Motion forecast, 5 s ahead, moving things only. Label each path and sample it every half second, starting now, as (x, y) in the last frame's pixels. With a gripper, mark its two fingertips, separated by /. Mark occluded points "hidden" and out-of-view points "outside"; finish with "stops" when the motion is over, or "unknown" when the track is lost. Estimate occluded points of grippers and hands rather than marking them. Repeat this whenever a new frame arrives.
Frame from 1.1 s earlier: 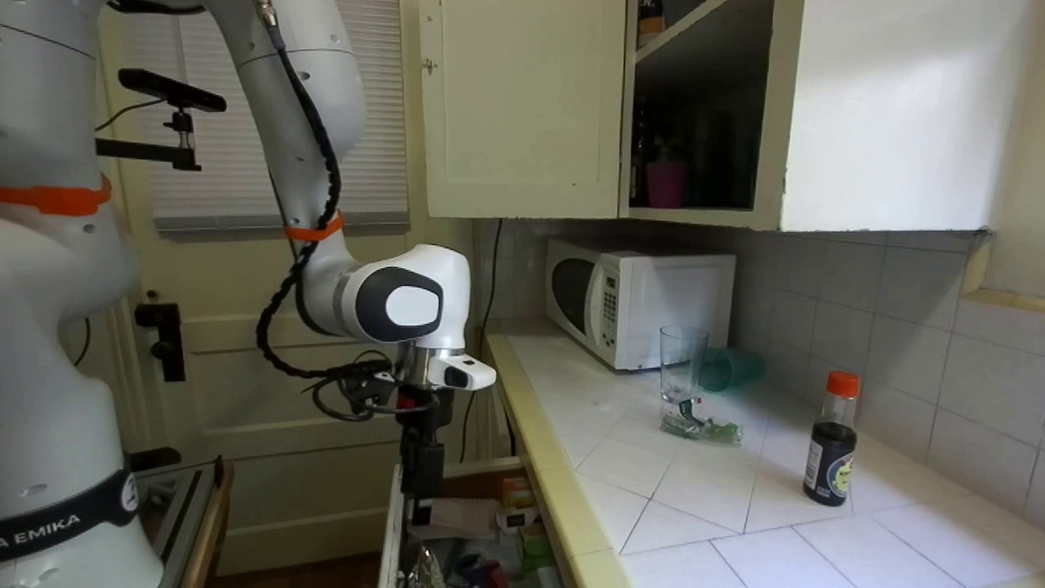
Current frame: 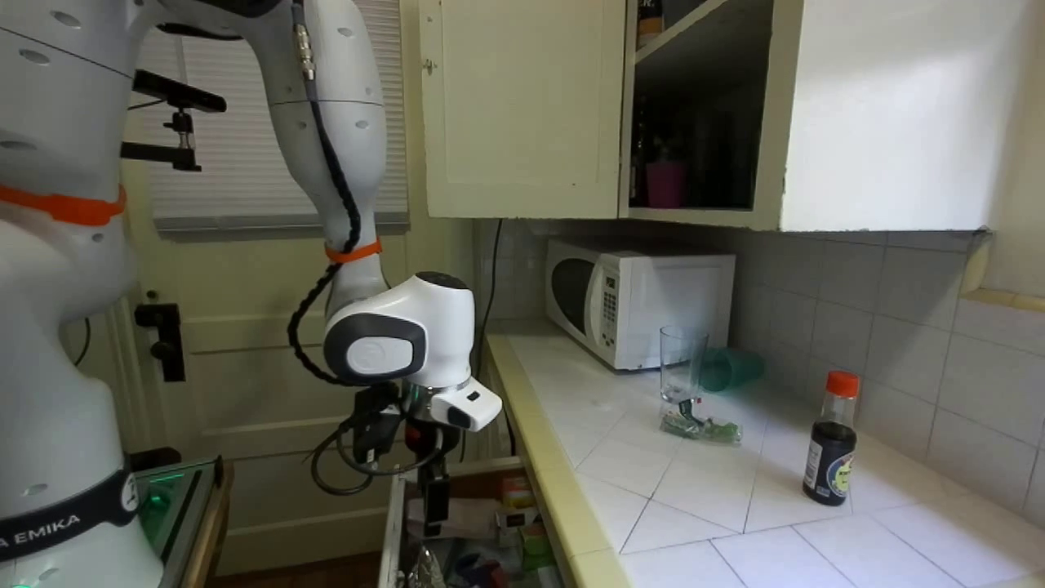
kitchen drawer with utensils: (475, 536) (475, 536) (475, 536) (475, 536) (475, 536) (481, 536) (487, 536) (495, 536) (514, 536) (526, 536) (526, 536)
gripper: (432, 533)/(424, 491) (408, 525)/(402, 481) (362, 542)/(359, 495) (338, 559)/(341, 511) outside/(327, 545) outside/(346, 573) outside/(371, 572) outside/(400, 580) outside/(447, 573) outside/(459, 573) (446, 569)/(445, 525)

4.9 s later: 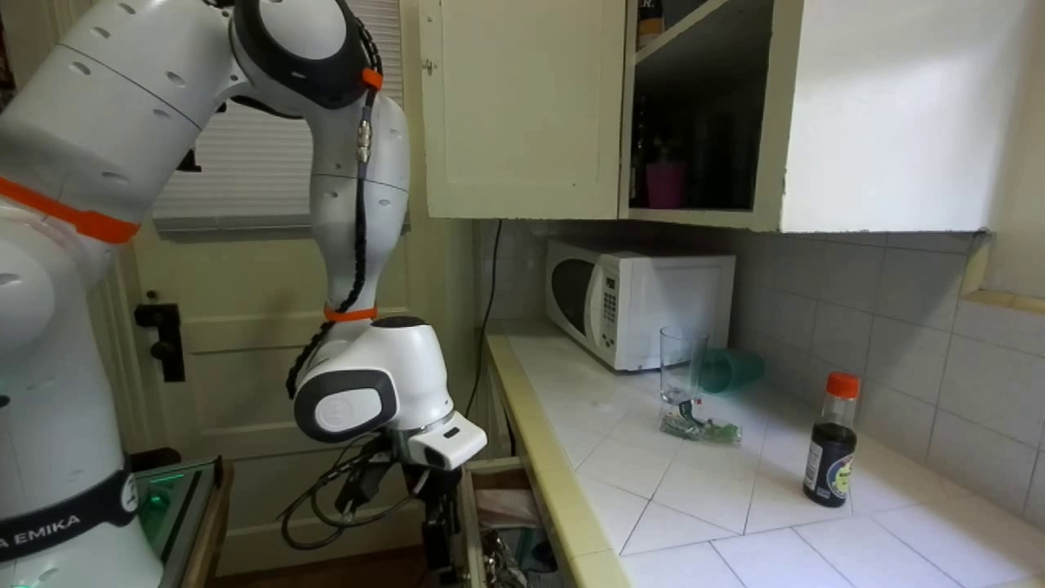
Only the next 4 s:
kitchen drawer with utensils: (526, 536) (526, 536) (526, 536) (526, 536) (535, 536) (553, 536) (565, 536) stops
gripper: (451, 579)/(453, 533) (428, 579)/(425, 534) outside/(421, 569) outside/(436, 571) outside/(465, 569) outside/(502, 571) outside/(528, 568) outside/(486, 550) outside/(431, 577)

